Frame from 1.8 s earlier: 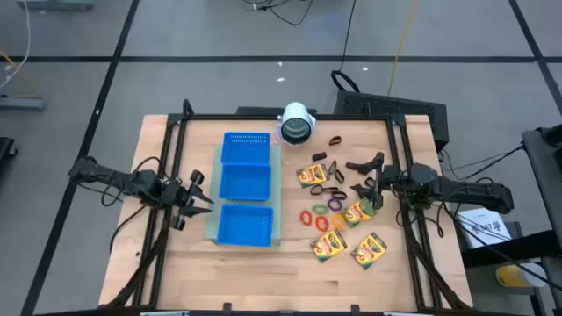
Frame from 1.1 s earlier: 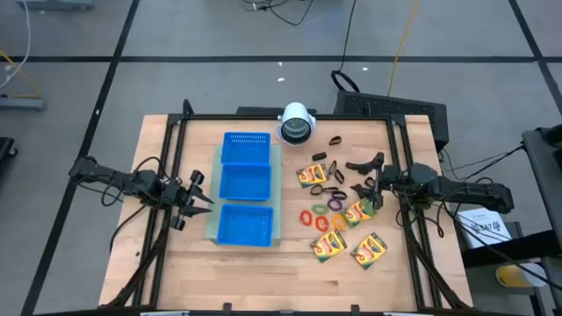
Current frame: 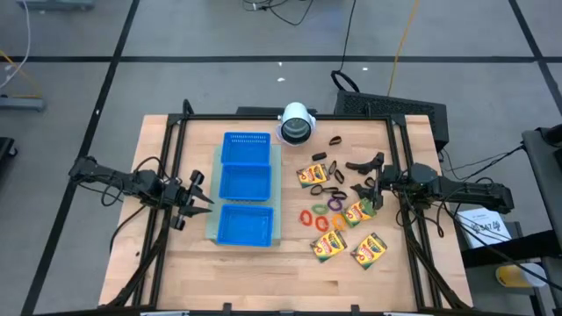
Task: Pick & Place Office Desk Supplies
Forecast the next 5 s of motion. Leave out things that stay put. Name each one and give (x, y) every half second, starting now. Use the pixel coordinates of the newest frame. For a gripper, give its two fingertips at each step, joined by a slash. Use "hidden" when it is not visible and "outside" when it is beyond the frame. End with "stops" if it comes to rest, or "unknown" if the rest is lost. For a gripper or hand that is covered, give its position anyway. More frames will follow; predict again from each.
yellow and green crayon box: (359, 212) (359, 212) (359, 212) (359, 212) (359, 212) (359, 212) (357, 212) (355, 212) (352, 212) (347, 212) (342, 212)
robot's right gripper: (350, 190)/(351, 172) (350, 190)/(351, 172) (350, 190)/(351, 172) (353, 184)/(352, 168) (357, 161)/(360, 152) (348, 198)/(351, 188) (368, 210)/(381, 203) (364, 215)/(377, 211) (359, 214)/(371, 212) (353, 216)/(361, 214) (352, 217)/(356, 217)

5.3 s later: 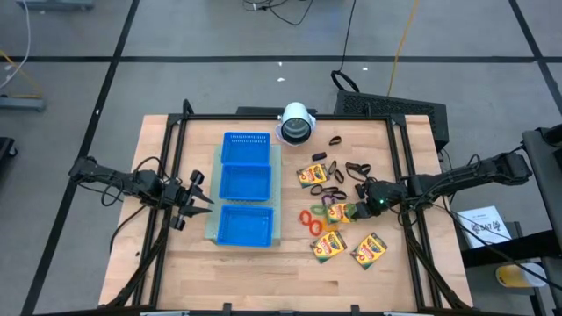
yellow and green crayon box: (341, 212) (335, 207) (329, 201) (327, 200) (341, 218) stops
robot's right gripper: (354, 217)/(356, 217) (350, 213)/(350, 213) (340, 206)/(340, 206) (344, 197)/(344, 197) (352, 196)/(352, 196) (340, 209)/(338, 204) (345, 230)/(344, 213) (344, 224)/(346, 209) (354, 230)/(360, 219) (356, 231)/(362, 224) (356, 231)/(357, 229)

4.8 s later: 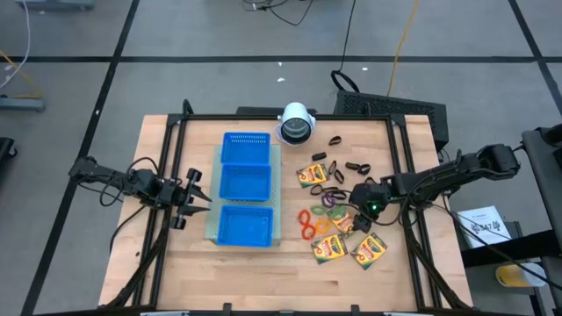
yellow and green crayon box: (342, 219) (340, 223) (335, 192) (335, 161) (328, 153) (313, 155) (311, 157) (310, 157) (306, 154) (285, 144) (266, 142)
robot's left gripper: (213, 203)/(211, 211) (211, 201)/(208, 209) (208, 197)/(205, 205) (205, 159)/(206, 166) (231, 142)/(238, 154) (287, 135)/(293, 153) (304, 144)/(308, 160) (307, 148)/(308, 155) (307, 150)/(307, 150) (270, 125)/(270, 125) (232, 125)/(232, 125)
robot's right gripper: (356, 231)/(359, 227) (351, 232)/(351, 231) (340, 208)/(340, 207) (336, 161)/(337, 160) (327, 156)/(328, 155) (312, 158)/(312, 157) (311, 159)/(312, 158) (311, 160)/(312, 159) (311, 161)/(312, 159) (318, 162)/(322, 153) (319, 162)/(322, 153)

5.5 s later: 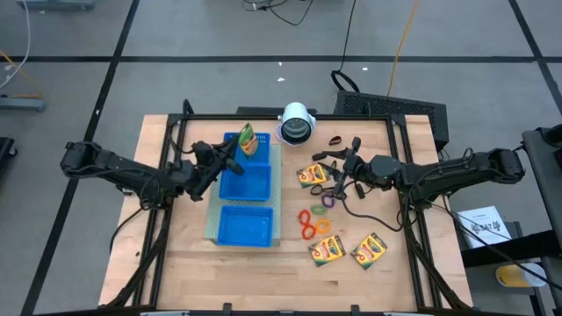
yellow and green crayon box: (248, 140) (239, 147) (235, 147) (235, 147) (237, 147) (241, 150) (245, 152) stops
yellow and green crayon box: (369, 250) (369, 250) (369, 250) (369, 250) (369, 250) (369, 250) (369, 250) (369, 250) (369, 250) (369, 250) (359, 237)
robot's left gripper: (238, 136)/(239, 137) (236, 135)/(241, 137) (208, 124)/(216, 126) (207, 124)/(217, 129) (242, 147)/(245, 150) (220, 137)/(229, 143) (227, 146)/(237, 153) (236, 131)/(242, 140) (240, 142)/(243, 152) (245, 139)/(248, 149) (245, 139)/(248, 150)
robot's right gripper: (319, 162)/(322, 153) (319, 162)/(322, 153) (319, 162)/(322, 153) (319, 162)/(323, 153) (319, 162)/(323, 154) (319, 162)/(323, 154) (319, 162)/(323, 154) (319, 164)/(323, 155) (337, 220)/(334, 213) (370, 254)/(370, 251) (373, 263)/(373, 263)

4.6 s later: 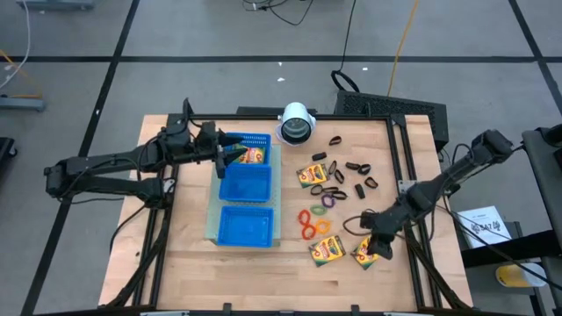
yellow and green crayon box: (369, 250) (357, 233) (345, 217) (342, 209) (342, 209) (340, 211) (337, 209) (332, 195) (327, 189) (314, 198) (315, 198)
red hair tie: (304, 217) (304, 217) (304, 217) (304, 217) (304, 217) (304, 217) (301, 217) (292, 218) stops
green hair tie: (318, 210) (318, 210) (318, 210) (318, 210) (318, 210) (316, 211) (313, 212) (307, 216) stops
robot's left gripper: (245, 139)/(248, 149) (245, 140)/(248, 150) (245, 140)/(248, 150) (245, 140)/(248, 150) (245, 140)/(248, 150) (245, 140)/(248, 150) (245, 140)/(248, 150) (245, 135)/(248, 145) (273, 147)/(273, 159) (300, 168)/(297, 182) (305, 180)/(301, 194)
robot's right gripper: (369, 255)/(369, 252) (372, 260)/(372, 260) (343, 218)/(343, 218) (347, 203)/(350, 199) (356, 207)/(362, 203) (350, 209)/(353, 207) (346, 208)/(346, 208) (335, 197)/(335, 197) (332, 192)/(332, 192) (329, 197)/(329, 197) (323, 199)/(323, 199)

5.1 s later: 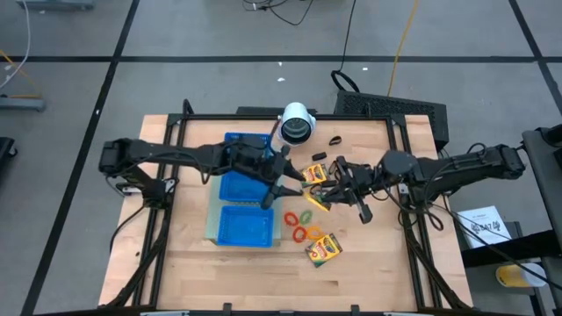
yellow and green crayon box: (315, 198) (311, 193) (313, 186) (315, 179) (322, 160) (325, 156) (325, 158) (320, 170) (312, 186) stops
robot's left gripper: (305, 182)/(301, 195) (305, 188)/(300, 201) (305, 192)/(304, 194) (306, 181)/(306, 183) (312, 158)/(312, 160) (317, 159)/(317, 161) (317, 160)/(317, 163) (313, 160)/(310, 170) (308, 173)/(304, 182) stops
robot's right gripper: (322, 198)/(322, 198) (321, 193)/(321, 193) (321, 192)/(321, 192) (333, 167)/(335, 155) (332, 171)/(334, 156) (319, 173)/(321, 160) (320, 166)/(320, 165) (313, 181)/(313, 180) (314, 194)/(314, 193) (312, 189)/(312, 187) (311, 189)/(311, 188)

